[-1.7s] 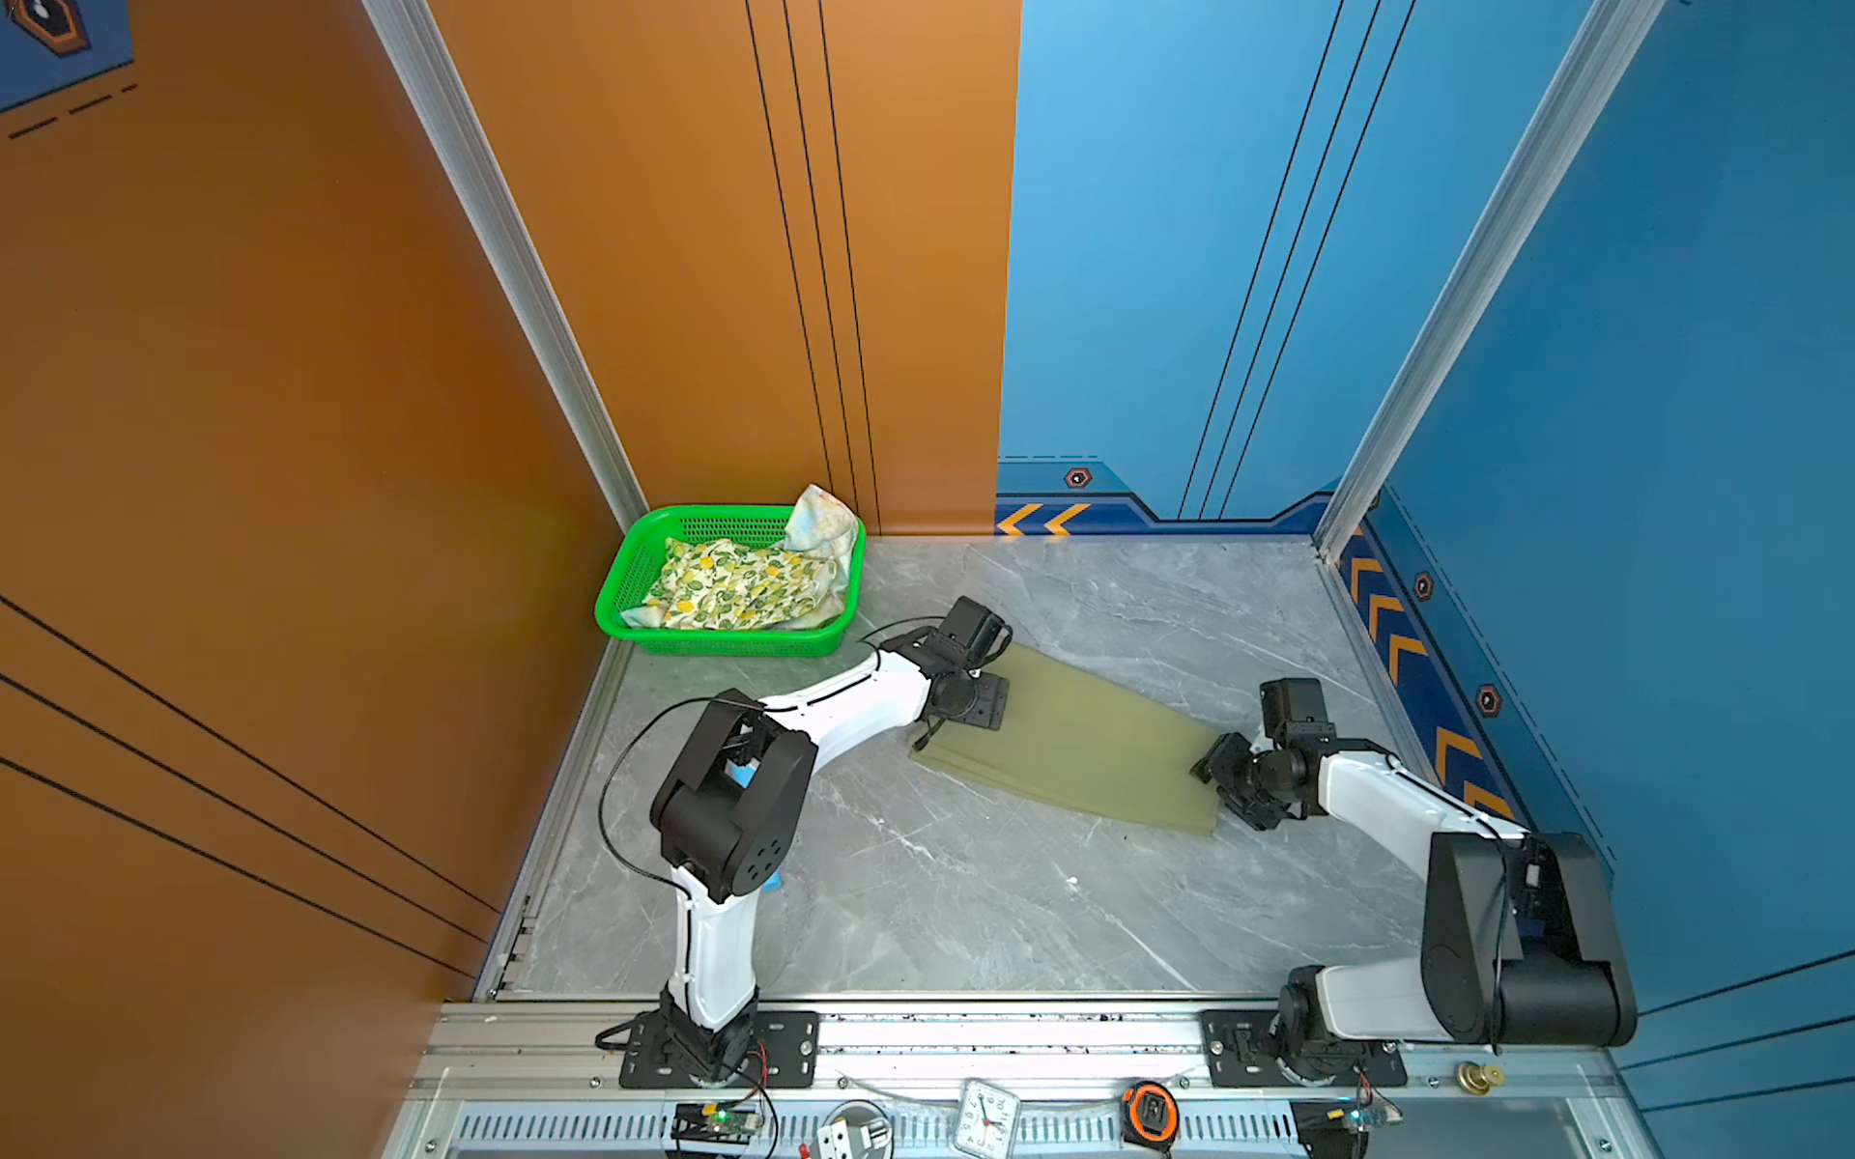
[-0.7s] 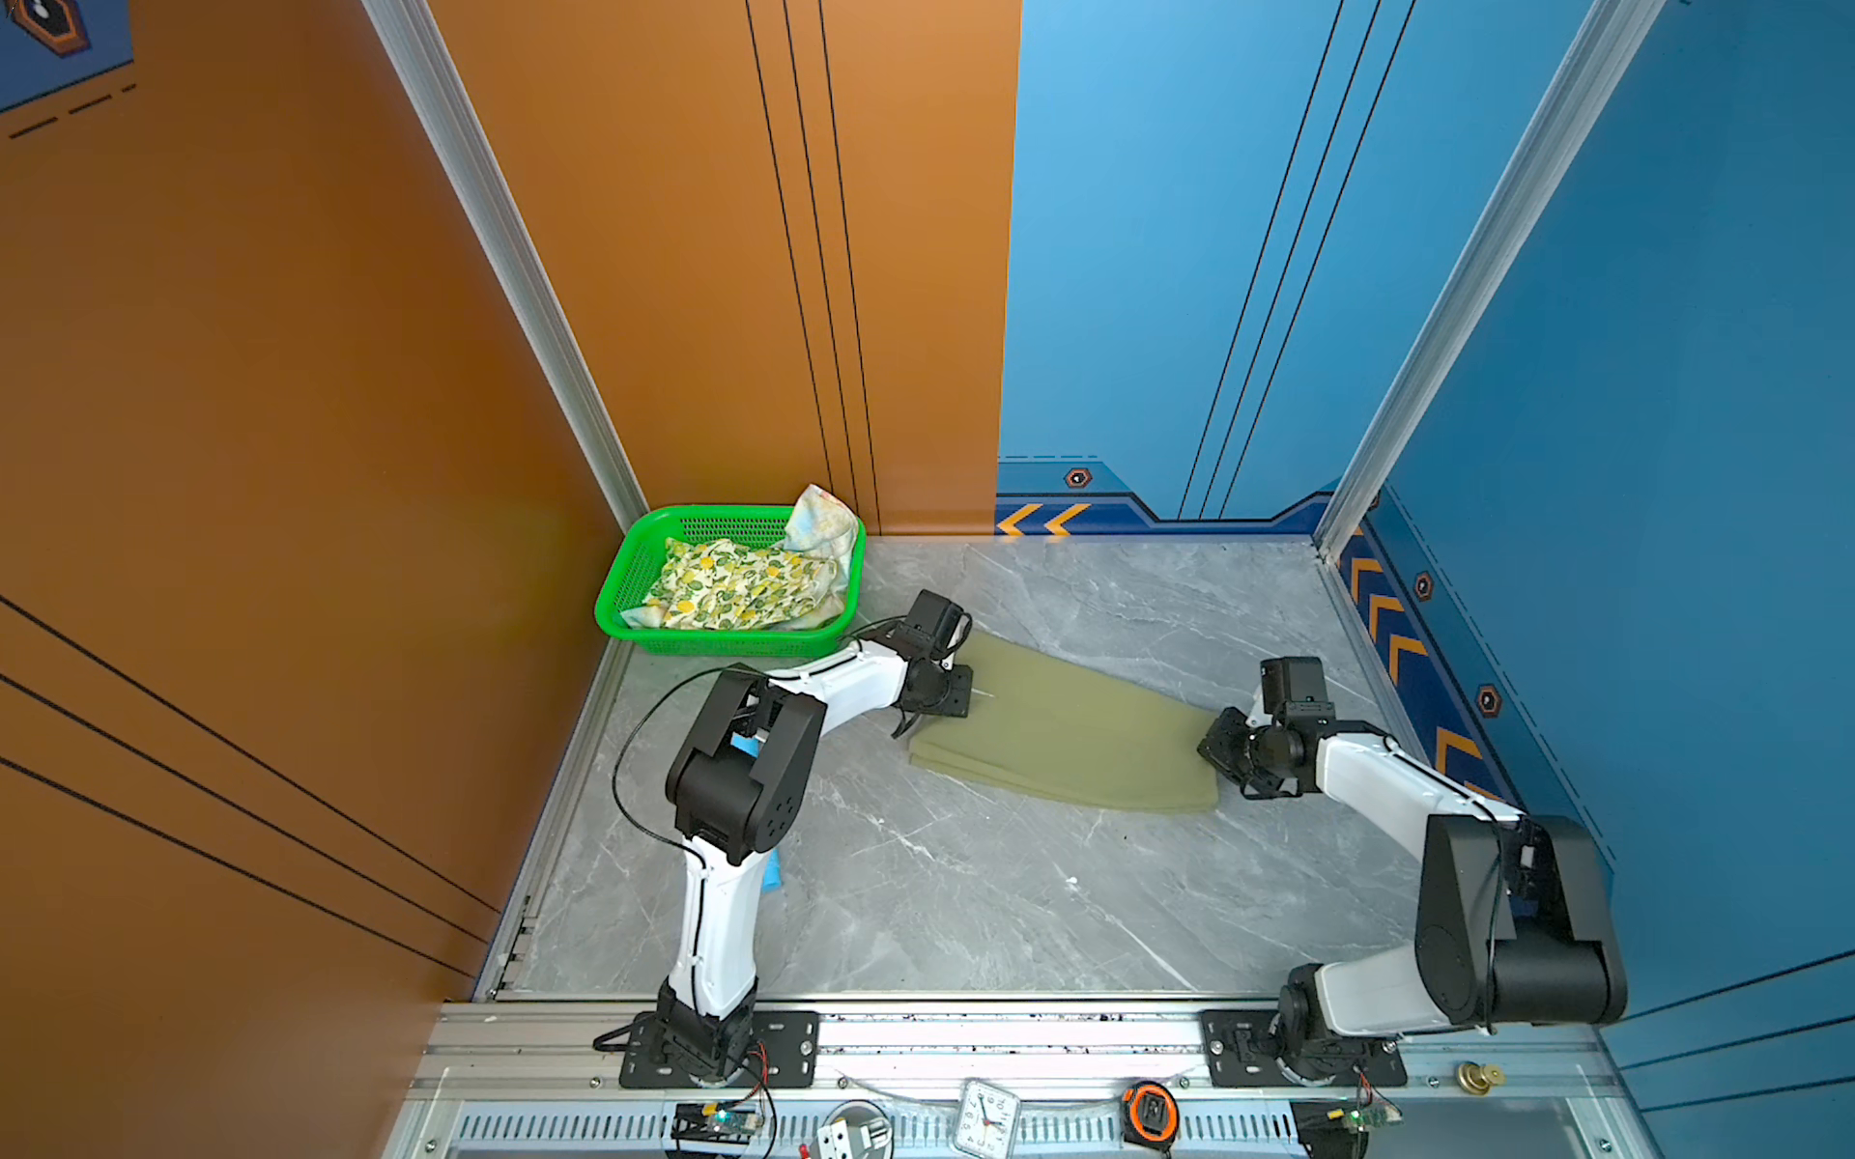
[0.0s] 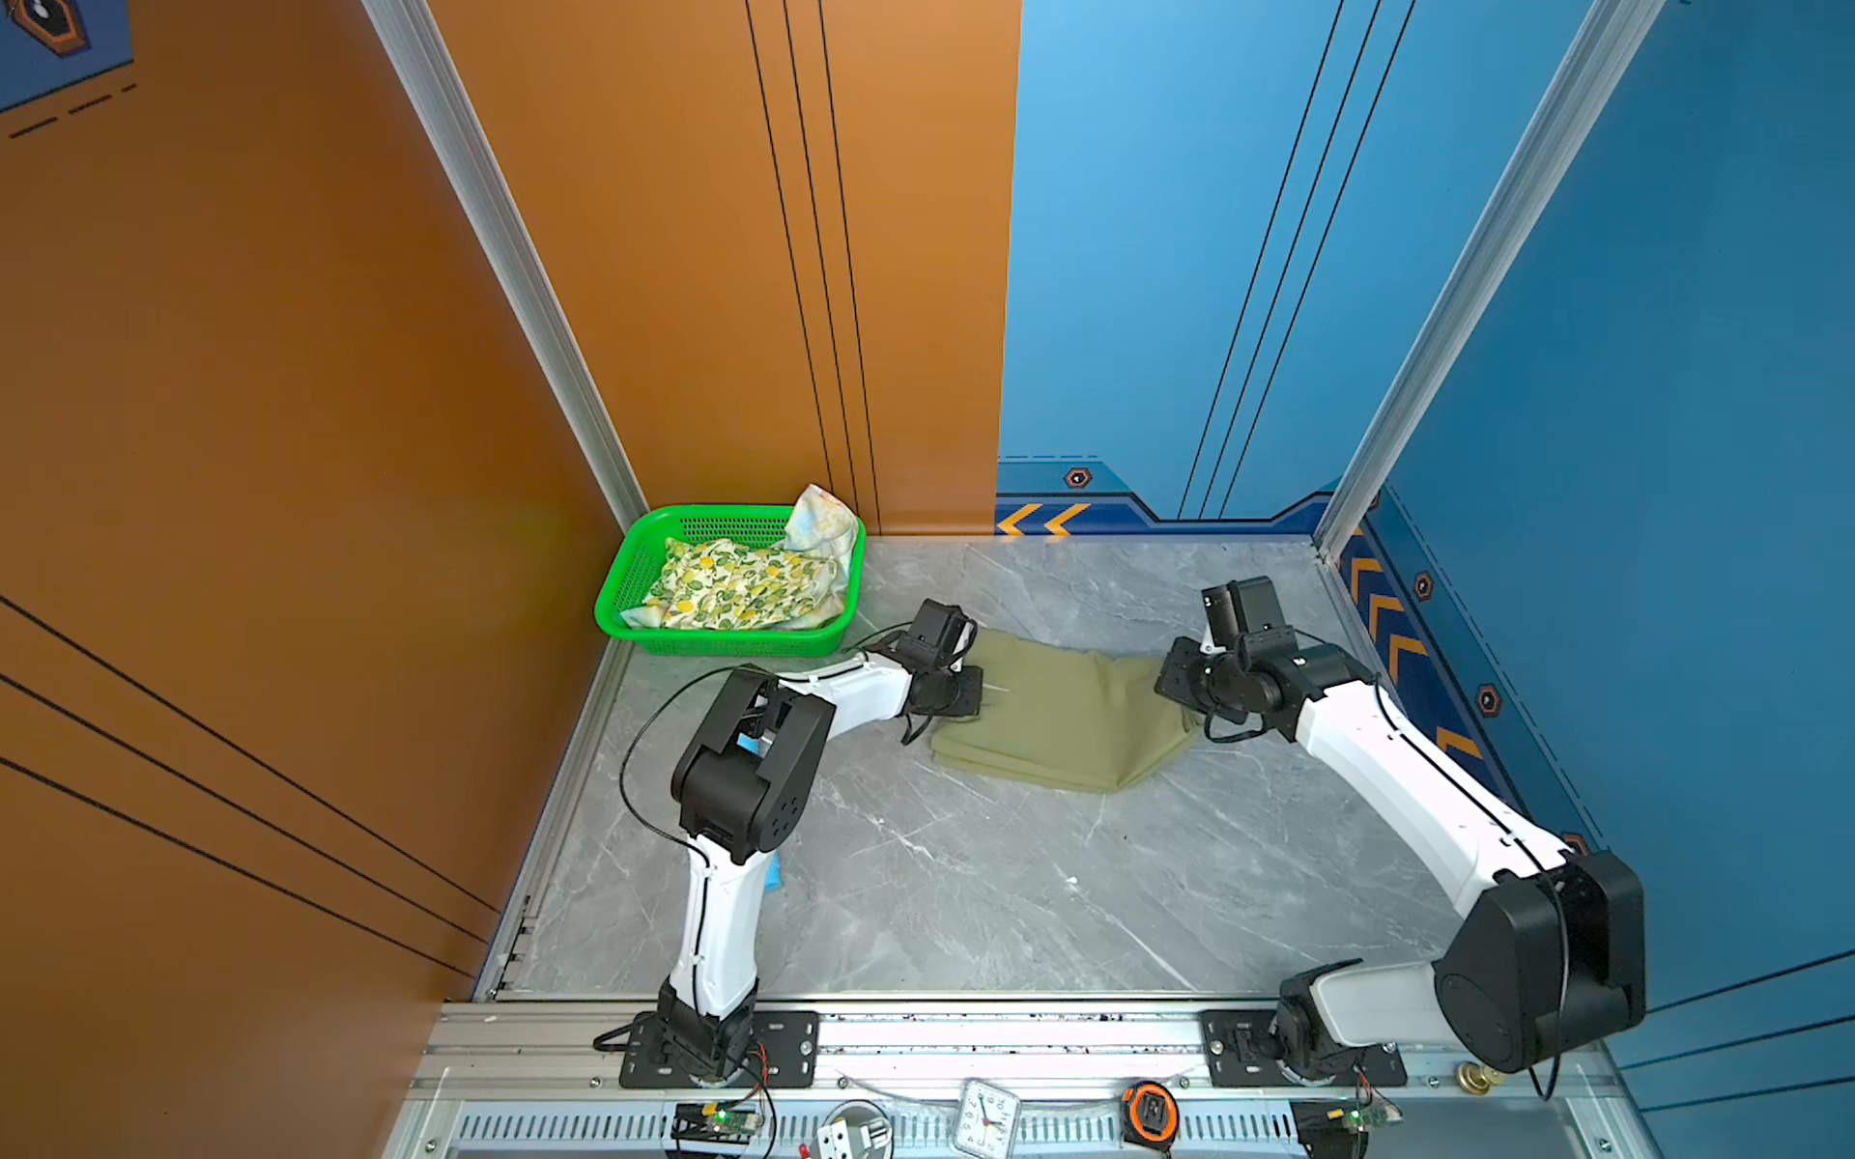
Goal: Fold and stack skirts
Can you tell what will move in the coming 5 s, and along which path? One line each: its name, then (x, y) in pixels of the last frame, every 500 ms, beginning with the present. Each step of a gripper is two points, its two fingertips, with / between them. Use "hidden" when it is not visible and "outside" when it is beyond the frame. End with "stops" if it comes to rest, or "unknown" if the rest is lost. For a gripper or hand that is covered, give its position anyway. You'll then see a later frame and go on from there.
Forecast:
robot's left gripper: (972, 700)/(972, 700) (984, 713)/(985, 713) (983, 717)/(983, 717) (989, 743)/(1012, 744) (962, 749)/(981, 745) (980, 741)/(996, 737) (997, 733)/(1000, 732) stops
robot's right gripper: (1169, 680)/(1170, 680) (1004, 654)/(1039, 662) (1085, 622)/(1128, 640) (1093, 678)/(1135, 689) (1027, 732)/(1065, 729) (1024, 732)/(1053, 727) (1042, 735)/(1044, 735) (1032, 723)/(1032, 723) (1015, 719)/(1031, 724) (1014, 736)/(1033, 739) (1027, 735)/(1028, 735)

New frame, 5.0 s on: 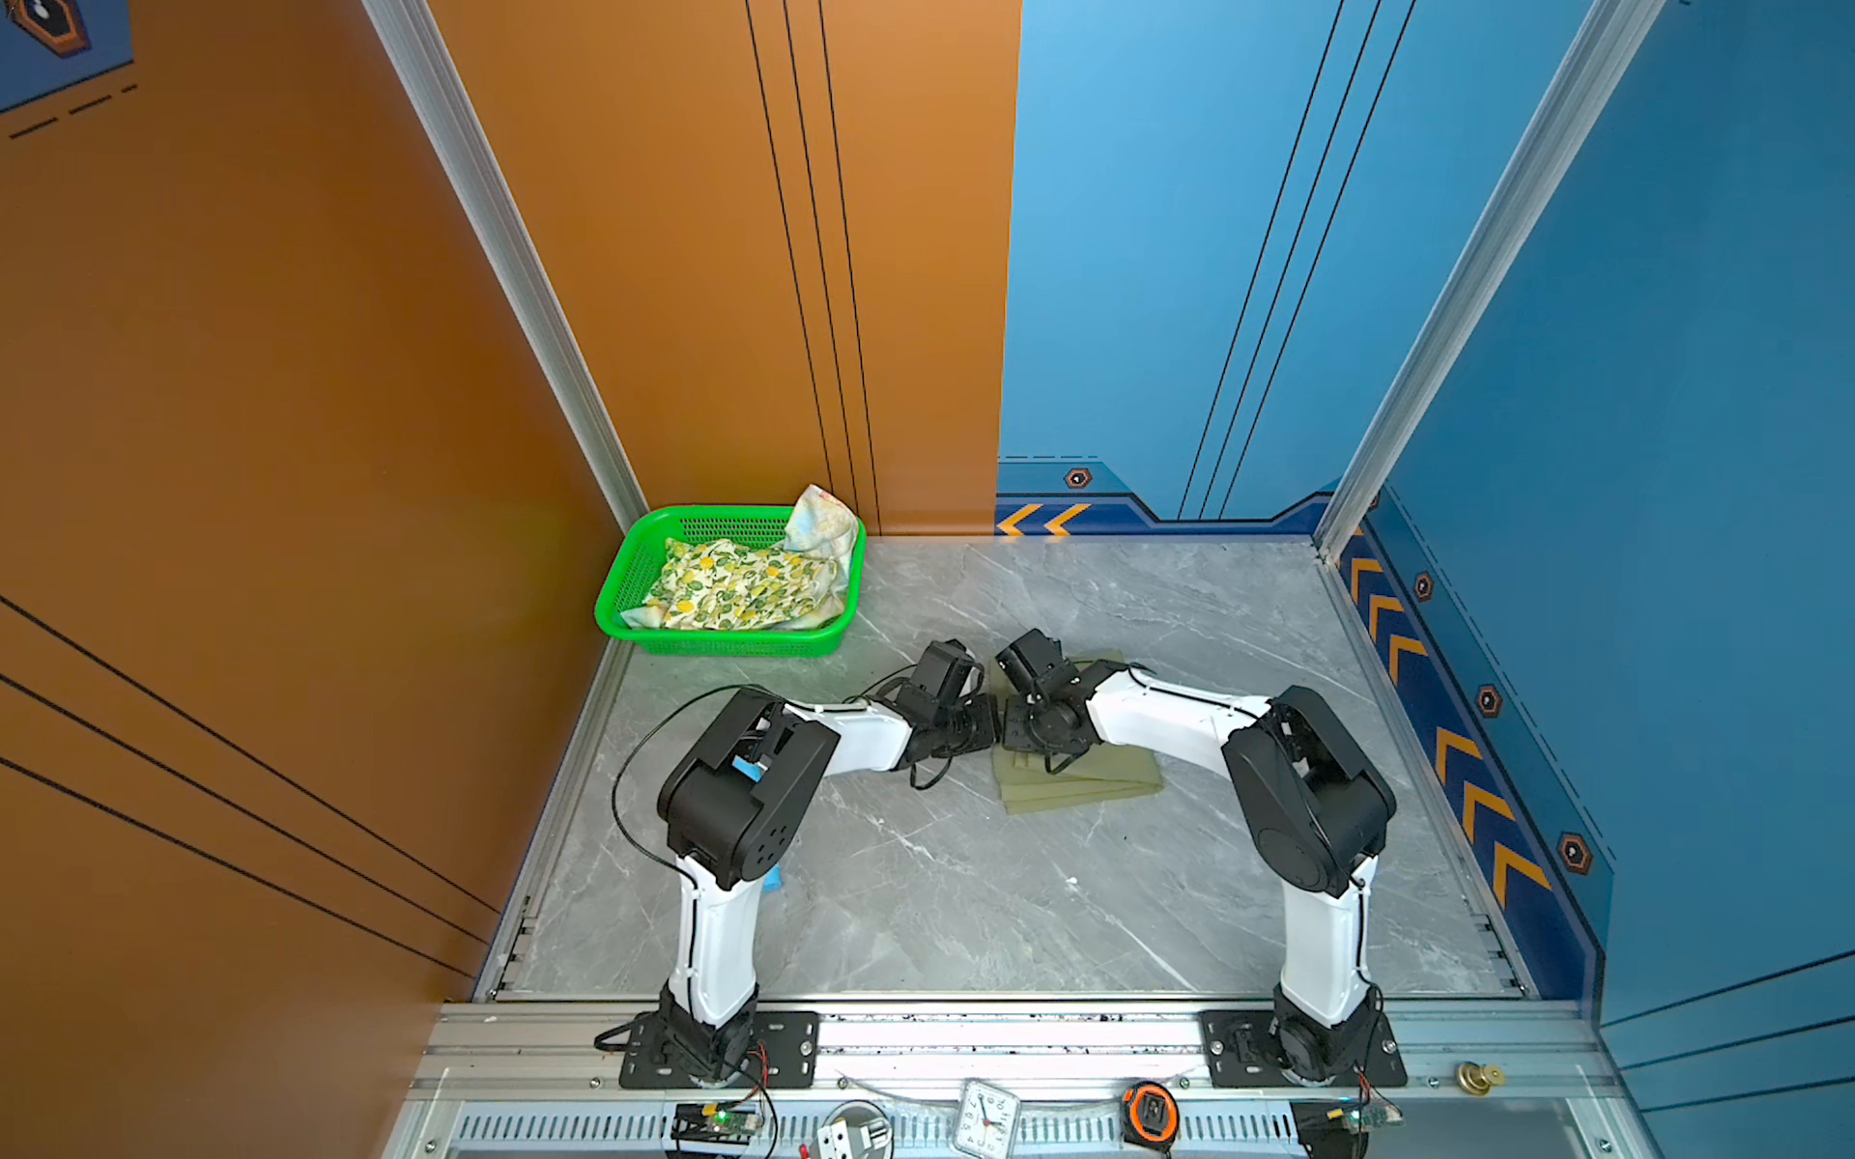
robot's left gripper: (1000, 730)/(1000, 730) (998, 730)/(998, 730) (994, 732)/(994, 732) (994, 731)/(994, 731) (994, 731)/(994, 731) (994, 731)/(994, 731) (994, 730)/(994, 730) (993, 731)/(993, 731) (978, 734)/(986, 729) (937, 731)/(967, 718) (1043, 710)/(1072, 710)
robot's right gripper: (1027, 735)/(1028, 735) (1017, 733)/(1037, 735) (1015, 743)/(1042, 743) (1009, 734)/(1039, 733) (1018, 737)/(1027, 737) (1023, 726)/(1024, 726) (1006, 714)/(1007, 714) (1009, 734)/(1011, 735) (997, 719)/(1028, 731) (1058, 680)/(1091, 696) (1116, 685)/(1149, 703)

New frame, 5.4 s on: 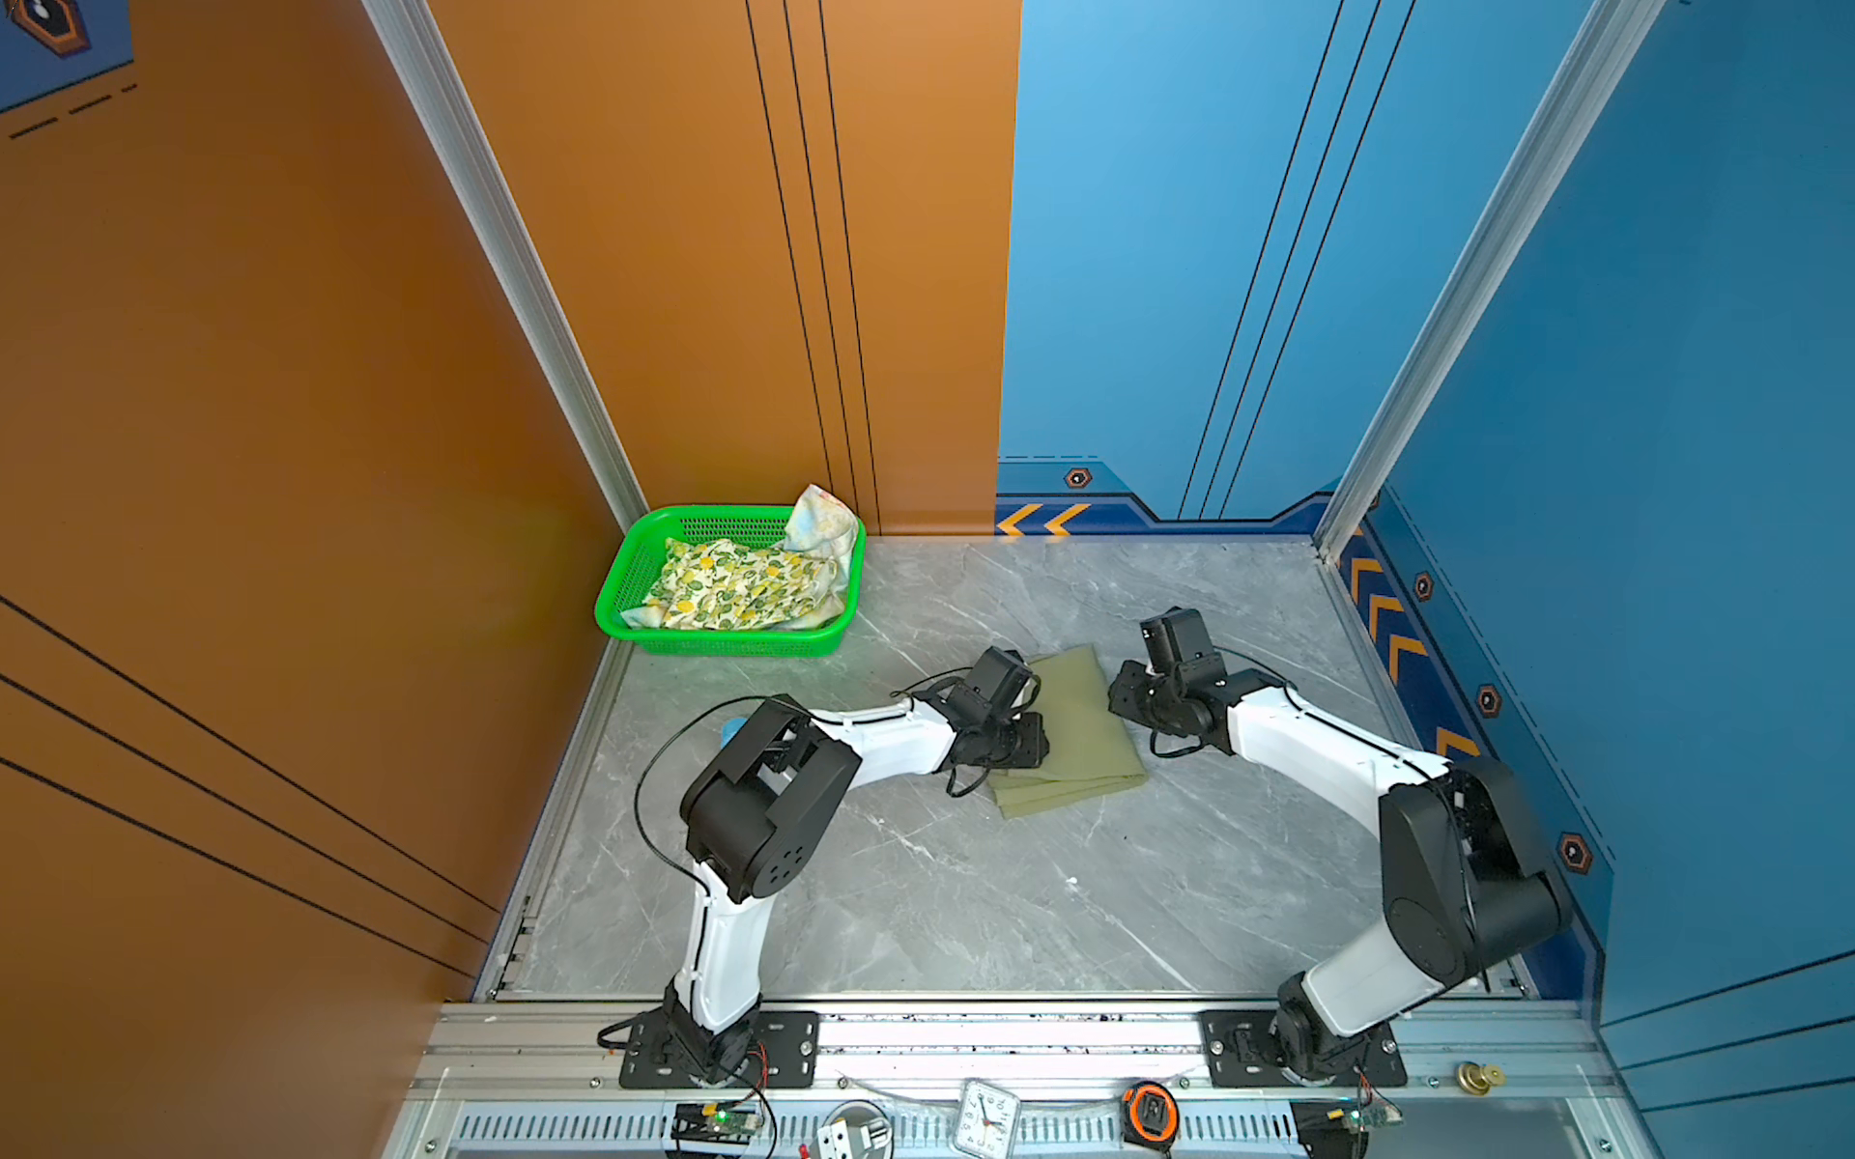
olive green skirt: (1058, 733) (1058, 736) (1055, 736) (1055, 736) (1055, 737) (1055, 738) (1055, 737) (1055, 736) (1053, 734) (1061, 722) (1162, 678)
robot's left gripper: (1029, 750)/(1047, 750) (1024, 751)/(1031, 751) (1024, 752)/(1030, 751) (1024, 752)/(1030, 751) (1025, 752)/(1030, 751) (1025, 752)/(1031, 751) (960, 680)/(1003, 668) (810, 659)/(877, 639) (802, 686)/(873, 677) stops
robot's right gripper: (1110, 691)/(1135, 701) (1101, 737)/(1121, 742) (1103, 705)/(1124, 710) (1109, 760)/(1130, 764) (1078, 663)/(1097, 667) (1078, 674)/(1099, 680) (1080, 640)/(1124, 644) (975, 749)/(1022, 728) (979, 760)/(1018, 736) (1003, 754)/(1017, 745) (1108, 695)/(1112, 693)

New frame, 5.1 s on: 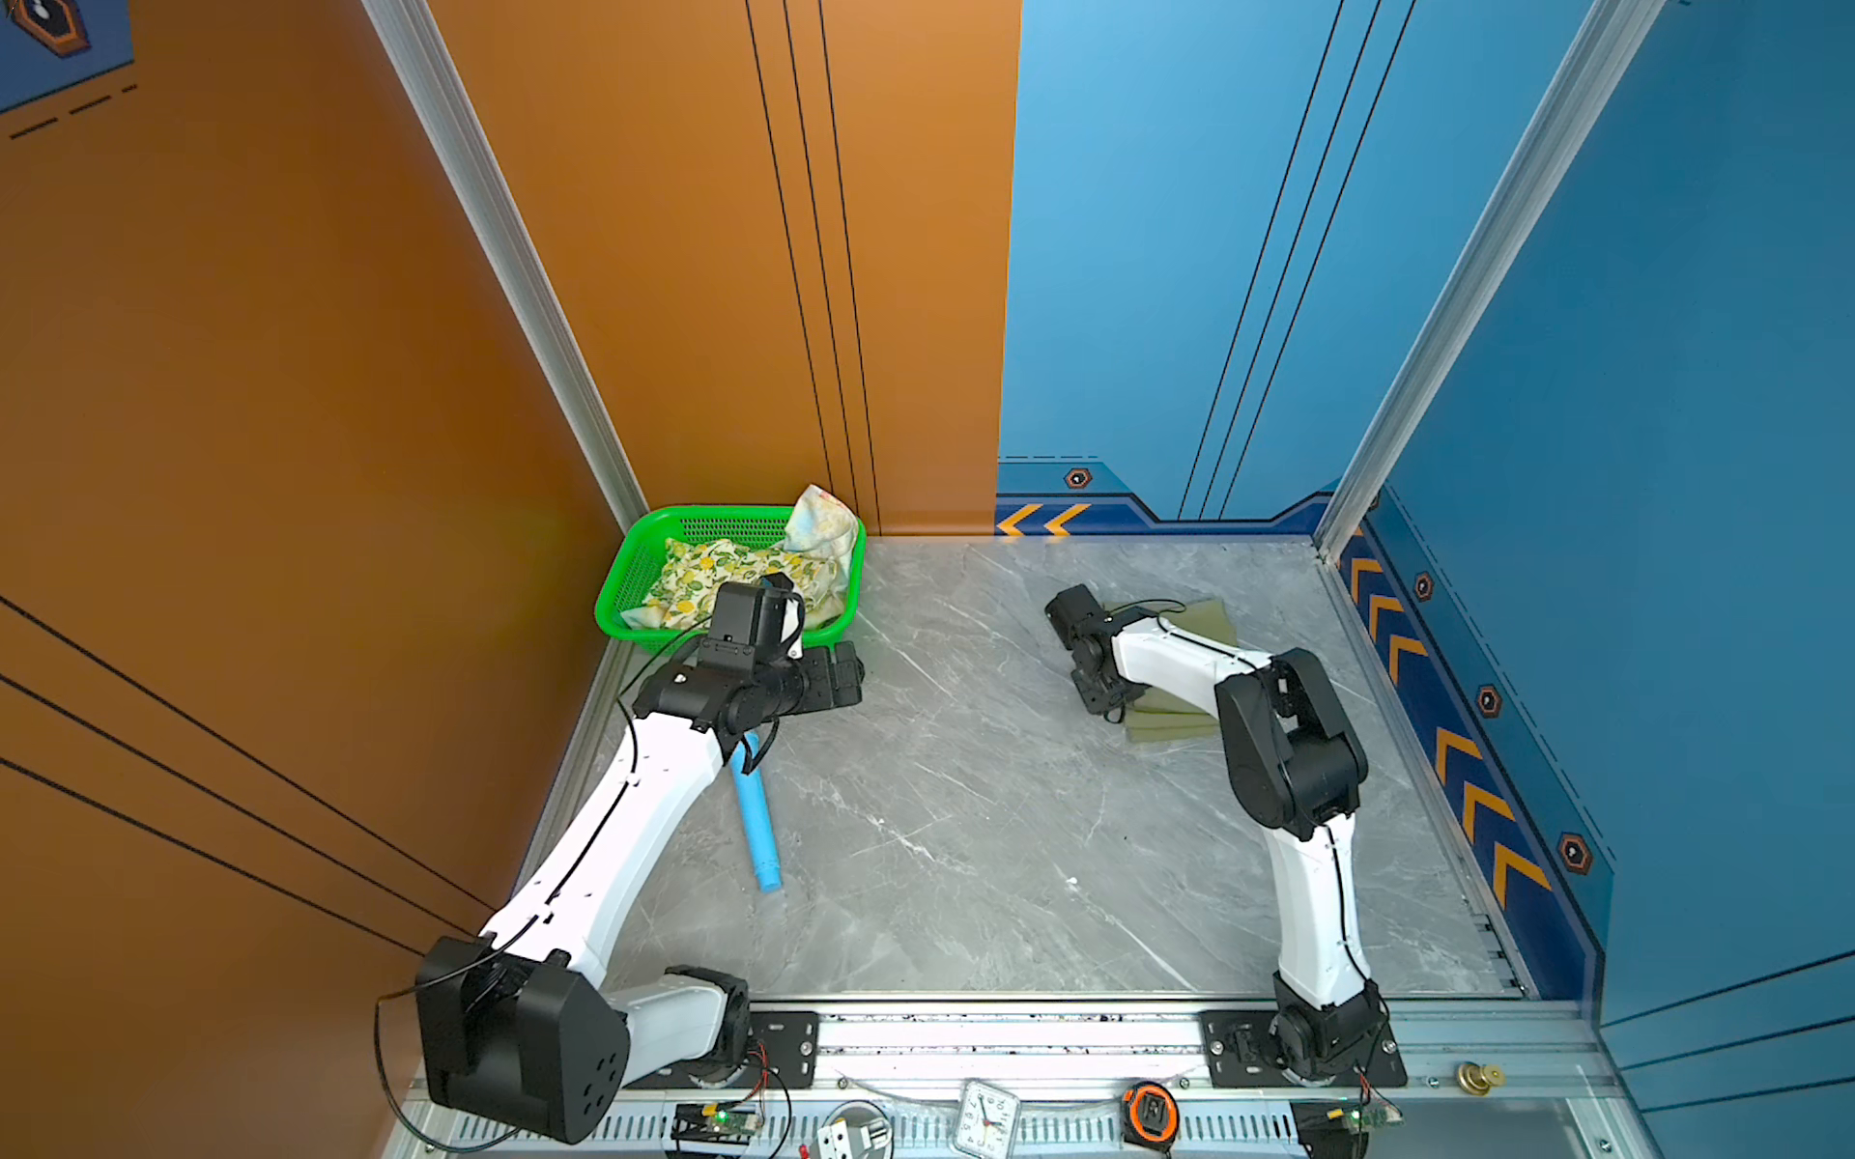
olive green skirt: (1177, 672) (1206, 619) (1242, 595) (1259, 589) (1267, 597) stops
lemon print skirt: (736, 585) (736, 585) (736, 585) (736, 585) (736, 585) (736, 585) (736, 585) (736, 585) (752, 585) (832, 586) (913, 587)
robot's left gripper: (793, 683)/(862, 671) (795, 683)/(863, 671) (790, 689)/(858, 677) (792, 674)/(860, 663) (797, 675)/(865, 664) (795, 663)/(865, 652) (766, 600)/(833, 587) (784, 565)/(844, 562) (806, 567)/(806, 567) (768, 471)/(768, 471) (846, 401)/(846, 401)
robot's right gripper: (1122, 689)/(1125, 688) (1153, 632)/(1155, 630) (1180, 604)/(1182, 603) (1201, 604)/(1203, 603) (1209, 612)/(1211, 611) (1199, 617)/(1230, 611) (1151, 559)/(1207, 566) (1082, 570)/(1135, 578) (1075, 559)/(1128, 566) (1081, 563)/(1135, 572) (1109, 584)/(1166, 598)

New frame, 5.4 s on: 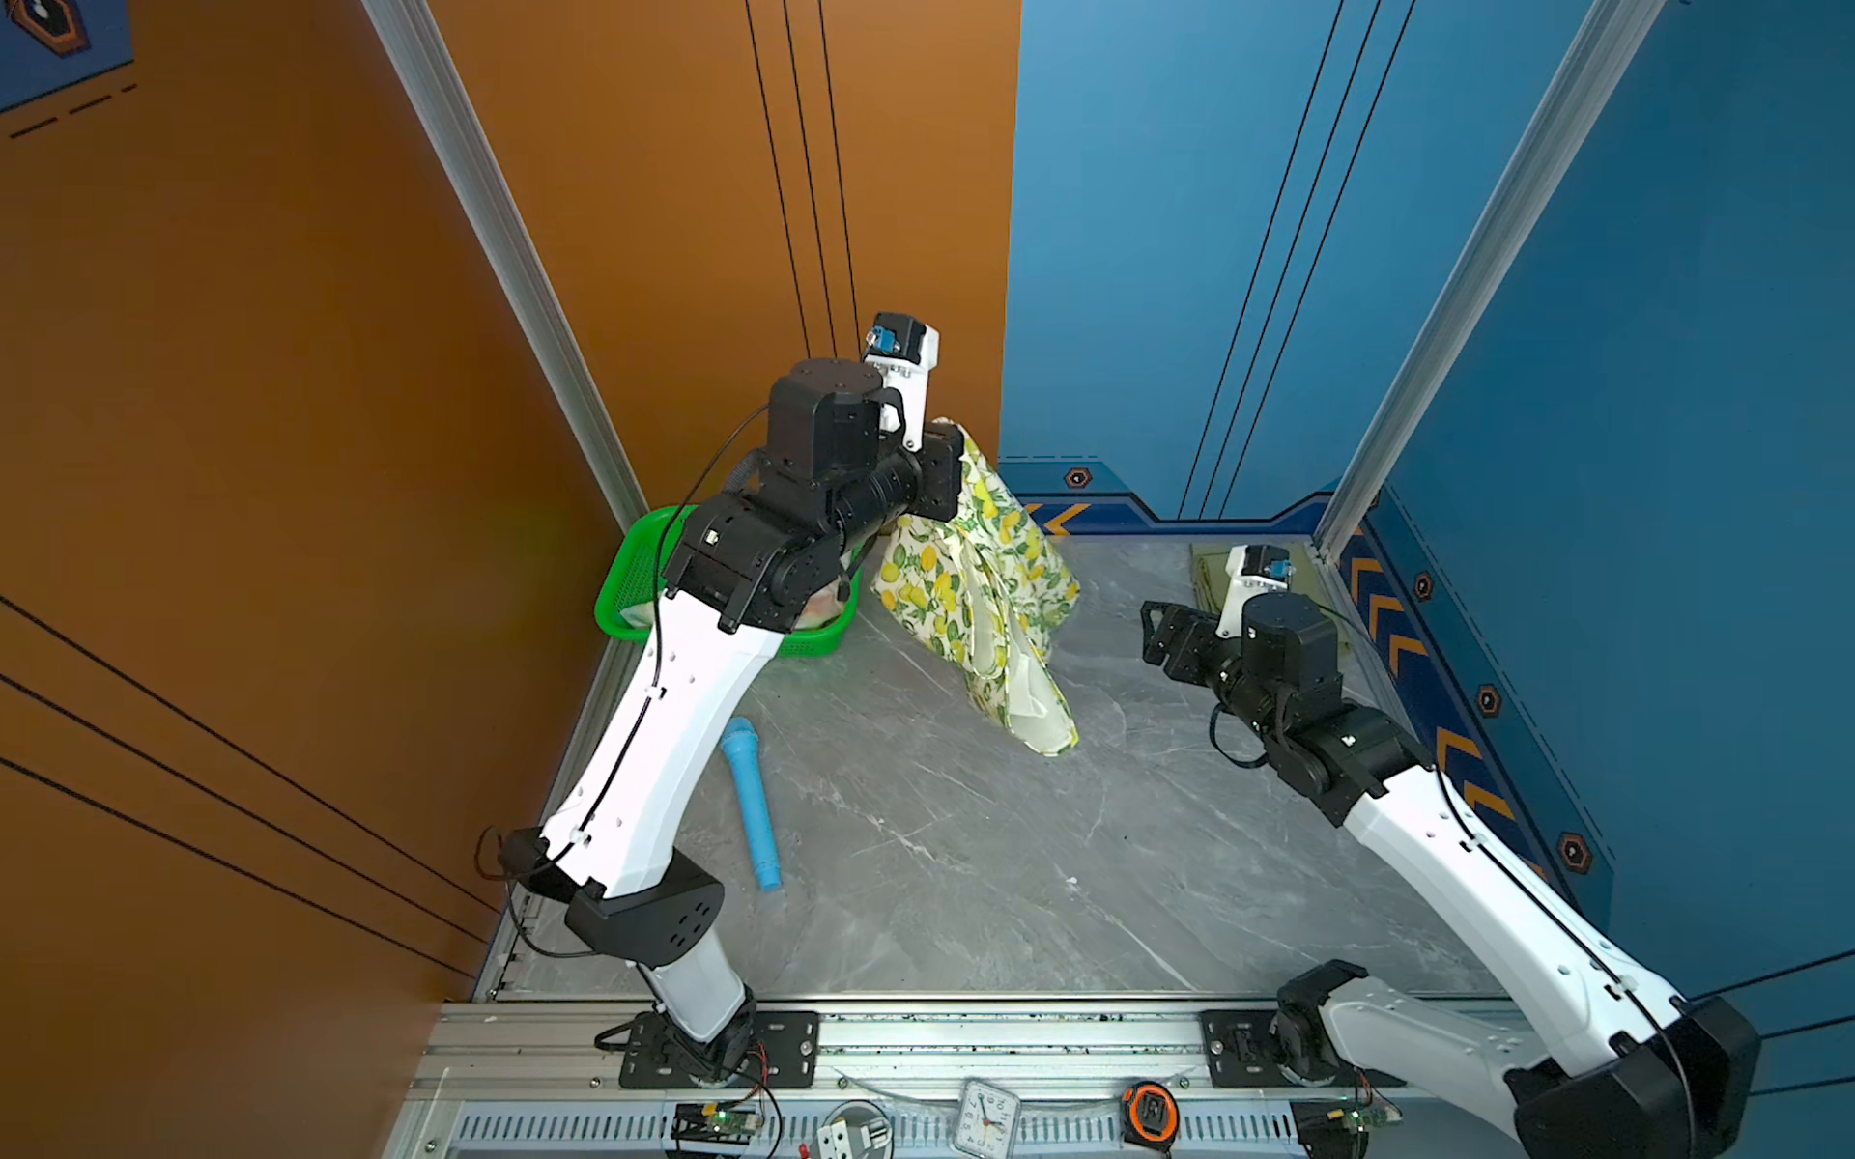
lemon print skirt: (977, 588) (1014, 762) (1012, 762) (1012, 755) (1005, 730) (1016, 693) (1039, 658) (1054, 642) (995, 668) (1010, 695) (1049, 713)
robot's left gripper: (955, 435)/(955, 435) (948, 583)/(1009, 593) (845, 621)/(914, 620) (818, 645)/(885, 638) (804, 641)/(870, 631) (819, 642)/(882, 634) (842, 644)/(904, 647) (837, 637)/(899, 640) (810, 623)/(872, 621) (777, 626)/(840, 617) (845, 643)/(909, 649)
robot's right gripper: (1144, 608)/(1204, 622) (1127, 668)/(1190, 674) (999, 840)/(1055, 805) (974, 923)/(1012, 862) (1000, 855)/(1001, 854) (1071, 604)/(1072, 604) (1103, 569)/(1104, 569) (1138, 477)/(1139, 477) (1104, 484)/(1105, 483) (1079, 527)/(1110, 524) (1173, 588)/(1235, 594)

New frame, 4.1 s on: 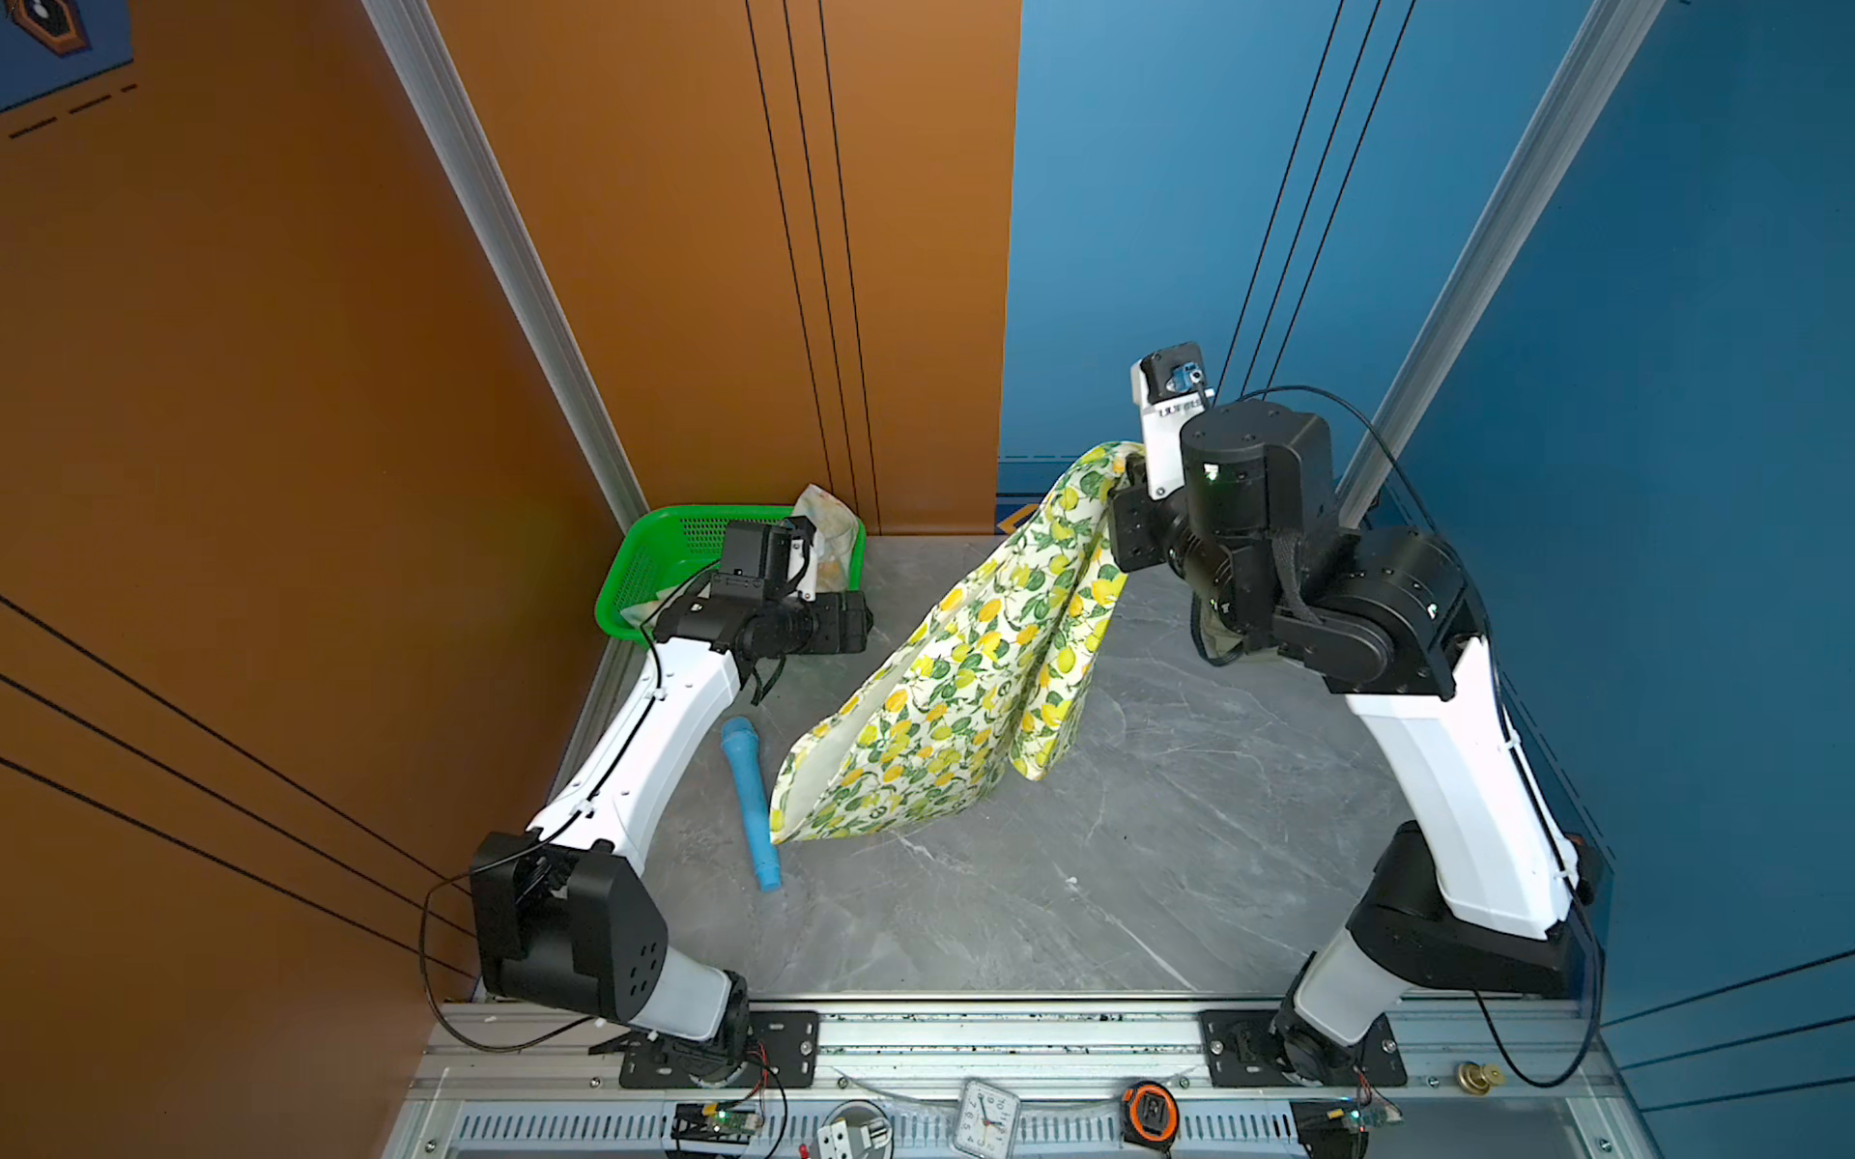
lemon print skirt: (971, 678) (1020, 700) (1049, 713) (1049, 713) (1049, 713) (1050, 707) (1053, 698) (1052, 704) stops
robot's left gripper: (808, 622)/(870, 620) (783, 628)/(846, 620) (875, 660)/(939, 673) (954, 772)/(1004, 822) (980, 808)/(1020, 866) (989, 823)/(1008, 847) (941, 745)/(941, 745) (861, 686)/(922, 693) (955, 739)/(1013, 768) (1005, 809)/(1055, 851) (984, 844)/(1031, 883)
robot's right gripper: (1130, 466)/(1131, 466) (1084, 564)/(1136, 561) (1177, 612)/(1238, 621) (1182, 691)/(1236, 710) (1145, 708)/(1181, 736) (1120, 701)/(1144, 730) (1153, 675)/(1154, 676) (1188, 673)/(1228, 706) (1208, 691)/(1249, 721) stops

